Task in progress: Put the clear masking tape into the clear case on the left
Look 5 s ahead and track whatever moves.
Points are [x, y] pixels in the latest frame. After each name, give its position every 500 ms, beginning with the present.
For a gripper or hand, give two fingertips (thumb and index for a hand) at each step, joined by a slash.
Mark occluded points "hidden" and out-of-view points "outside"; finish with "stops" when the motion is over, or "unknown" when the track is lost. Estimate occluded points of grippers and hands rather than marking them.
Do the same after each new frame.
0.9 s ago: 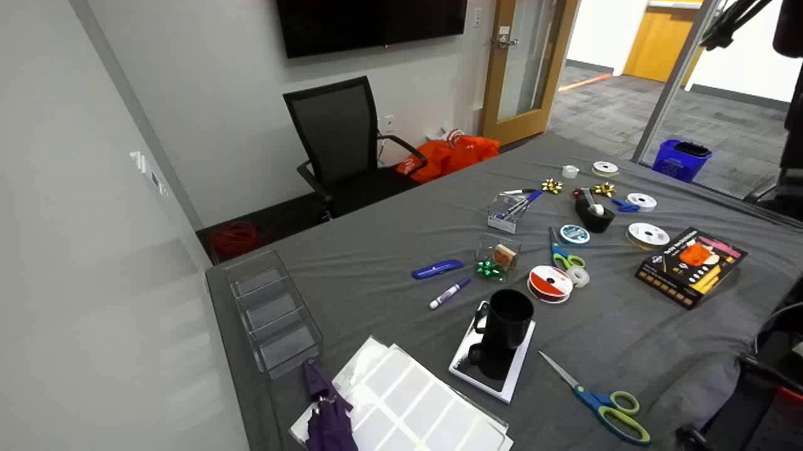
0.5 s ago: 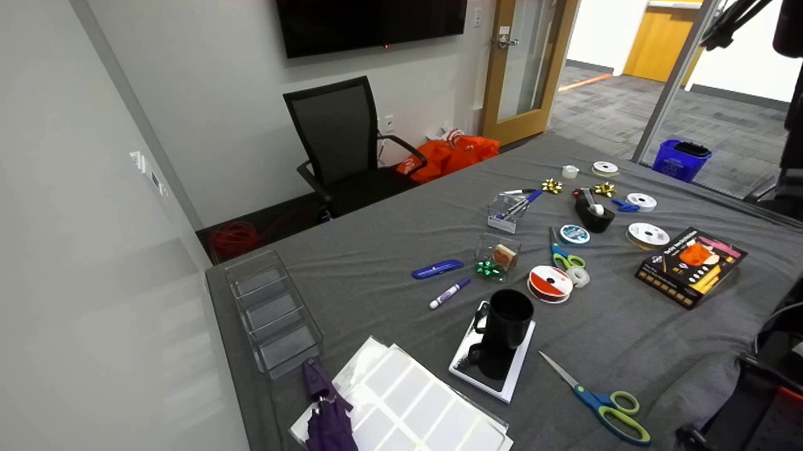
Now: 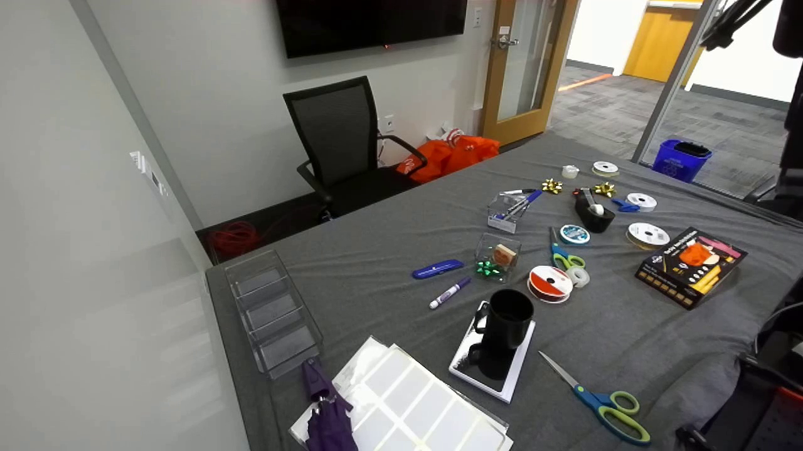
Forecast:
gripper: [800, 133]/[789, 185] [771, 141]/[735, 183] [679, 165]/[628, 190] [680, 161]/[630, 185] [644, 177]/[595, 184] [648, 226]/[603, 218] [625, 246]/[585, 228] [621, 268]/[581, 250] [614, 264]/[577, 244] [601, 260]/[571, 235] [602, 277]/[573, 253]

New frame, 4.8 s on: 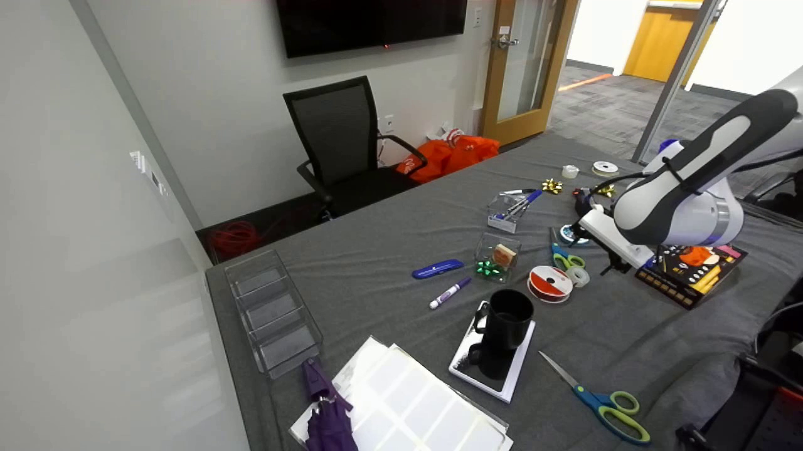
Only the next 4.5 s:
clear tape roll: [578, 277] [578, 277] [578, 277] [577, 273] [579, 268] [584, 263] [589, 258] [565, 247] [522, 232] [499, 224]
human hand: outside outside outside outside outside outside [787, 125]/[797, 138] [768, 133]/[781, 146] [736, 147]/[754, 158] [719, 154]/[740, 165]
gripper: [603, 270]/[573, 246] [594, 281]/[566, 256] [592, 284]/[565, 259] [584, 281]/[568, 266] [585, 281]/[569, 266] [602, 274]/[582, 260] [611, 266]/[590, 252] [574, 249]/[556, 234] [527, 230]/[513, 213] [506, 245]/[497, 229]

